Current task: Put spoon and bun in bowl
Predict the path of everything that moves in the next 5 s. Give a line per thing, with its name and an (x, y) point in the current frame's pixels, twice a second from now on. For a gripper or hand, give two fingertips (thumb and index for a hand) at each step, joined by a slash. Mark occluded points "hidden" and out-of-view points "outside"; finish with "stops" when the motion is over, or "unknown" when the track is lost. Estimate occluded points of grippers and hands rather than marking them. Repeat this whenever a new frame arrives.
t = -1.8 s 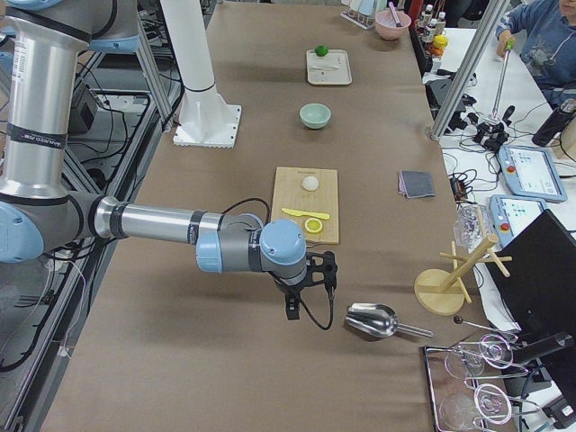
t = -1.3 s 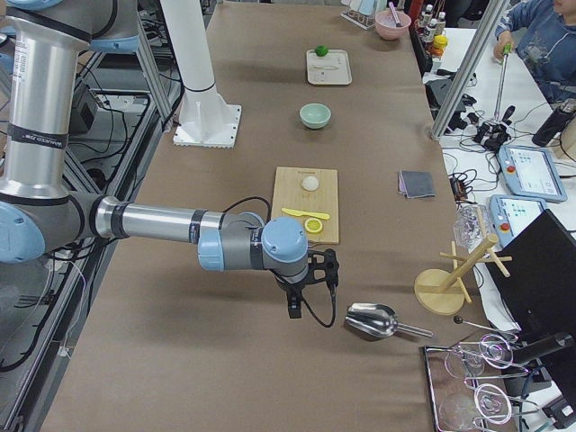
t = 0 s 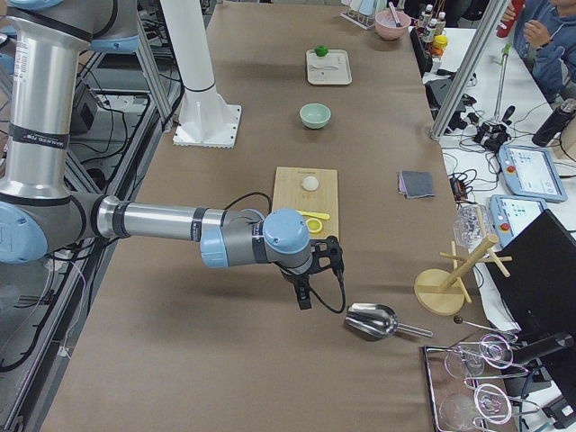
red bottle: (509, 18) (523, 40) (525, 45) (526, 47) (526, 42) (526, 29) (525, 16) hidden hidden hidden hidden
left gripper: (306, 310)/(304, 304) (305, 317)/(303, 311) (307, 317)/(306, 312) (313, 305)/(311, 300) (323, 276)/(321, 271) (332, 241)/(330, 237) (341, 207)/(340, 203) (343, 199)/(341, 195) (343, 196)/(341, 192) (343, 193)/(340, 190) (340, 188)/(337, 185)
right gripper: outside outside outside outside outside outside (333, 66)/(333, 61) (333, 67)/(333, 63) (332, 68)/(332, 64) (332, 70)/(332, 66) (339, 78)/(339, 74)
hand on the left: (515, 10)/(511, 15) (531, 27)/(528, 36) (532, 32)/(531, 41) (533, 33)/(532, 42) (533, 28)/(531, 37) (530, 17)/(527, 24) (528, 6)/(523, 11) (526, 3)/(521, 7) (525, 2)/(520, 5) (524, 1)/(519, 3) outside
hand on the right: (531, 22)/(525, 27) (541, 17)/(531, 24) (541, 20)/(531, 26) (542, 20)/(532, 27) (542, 25)/(532, 33) (539, 44)/(528, 51) (537, 63)/(524, 69) stops

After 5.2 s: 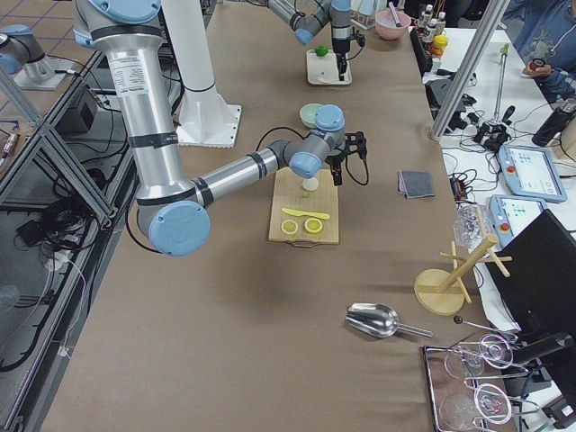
white spoon: (332, 79) (330, 92) (328, 104) (326, 114) (325, 115) (325, 115) (325, 115) (325, 115) (325, 115) hidden hidden
white bun: (311, 183) (311, 183) (311, 183) (311, 182) (311, 179) (311, 176) (312, 146) (315, 102) (317, 110) stops
left gripper: (339, 185)/(336, 183) (332, 187)/(325, 183) (325, 189)/(315, 183) (319, 189)/(307, 183) (318, 184)/(306, 178) (316, 180)/(306, 174) (316, 148)/(309, 142) (316, 102)/(313, 97) (318, 103)/(316, 96) (328, 134)/(328, 129) (339, 170)/(342, 166)
right gripper: (342, 81)/(342, 77) (340, 91)/(339, 87) (338, 101)/(337, 97) (336, 108)/(335, 105) (338, 105)/(336, 101) (340, 101)/(337, 97) (344, 72)/(341, 68) (350, 30)/(347, 27) (348, 23)/(345, 19) (339, 19)/(337, 16) (329, 16)/(329, 13)

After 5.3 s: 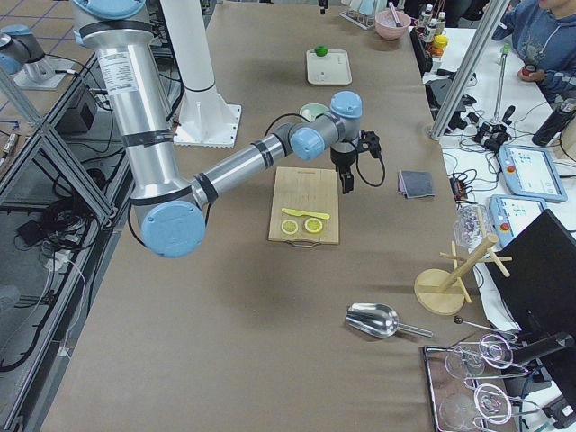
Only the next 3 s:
red bottle: hidden (463, 23) (458, 25) (453, 25) stops
left gripper: (346, 193)/(351, 190) (350, 260)/(356, 256) (348, 285)/(354, 282) (344, 297)/(350, 294) (341, 300)/(347, 298) stops
hand on the left: outside (472, 5)/(459, 11) (468, 8)/(456, 12) (463, 8)/(452, 11) stops

